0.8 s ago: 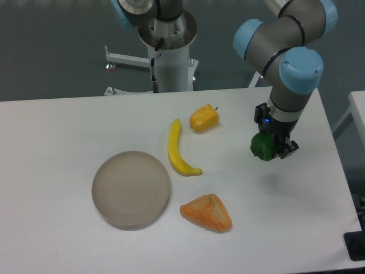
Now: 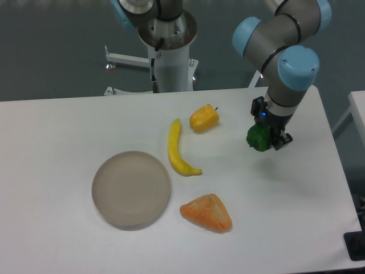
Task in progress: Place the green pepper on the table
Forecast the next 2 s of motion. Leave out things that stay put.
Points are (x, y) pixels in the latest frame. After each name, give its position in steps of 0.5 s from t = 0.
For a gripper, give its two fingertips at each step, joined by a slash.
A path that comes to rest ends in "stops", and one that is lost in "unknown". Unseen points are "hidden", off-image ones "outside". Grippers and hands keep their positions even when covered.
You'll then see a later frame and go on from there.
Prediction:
green pepper: (259, 138) (250, 127) (248, 124) (252, 124) (253, 124)
black gripper: (270, 147)/(258, 128) (259, 136)/(249, 118) (256, 134)/(245, 112) (264, 135)/(251, 110) (277, 147)/(259, 119)

